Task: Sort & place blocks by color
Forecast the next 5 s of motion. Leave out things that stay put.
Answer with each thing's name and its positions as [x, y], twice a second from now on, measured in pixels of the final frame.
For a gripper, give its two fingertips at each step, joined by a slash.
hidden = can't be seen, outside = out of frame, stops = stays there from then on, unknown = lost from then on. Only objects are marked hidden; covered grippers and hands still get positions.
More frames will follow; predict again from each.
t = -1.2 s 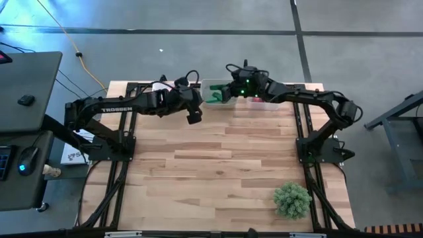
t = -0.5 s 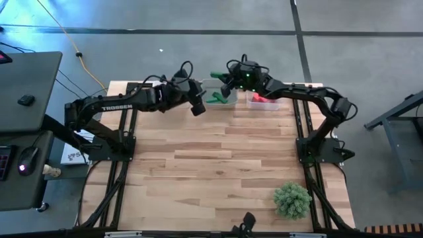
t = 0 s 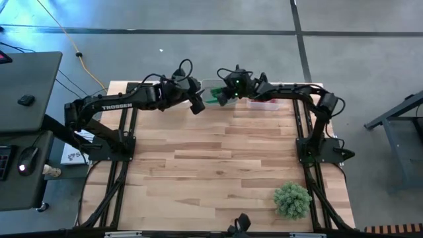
robot's left gripper: [200, 83]/[204, 89] [199, 84]/[203, 90] [199, 84]/[203, 90] [200, 86]/[204, 92] [195, 86]/[199, 93] [181, 107]/[184, 113] [175, 122]/[176, 128] [173, 129]/[173, 135] [169, 129]/[170, 136] stops
robot's right gripper: [217, 91]/[218, 90] [219, 97]/[220, 96] [219, 97]/[220, 97] [218, 96]/[221, 95] [217, 88]/[220, 86] [209, 93]/[211, 90] [201, 109]/[204, 106] [197, 116]/[199, 113] [197, 114]/[198, 112] [220, 112]/[219, 107] [252, 110]/[254, 104]

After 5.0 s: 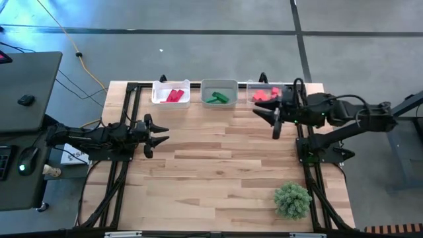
robot's right gripper: [252, 110]/[254, 104] [255, 123]/[256, 118] [263, 130]/[263, 125] [269, 131]/[269, 126] [268, 135]/[268, 130] stops

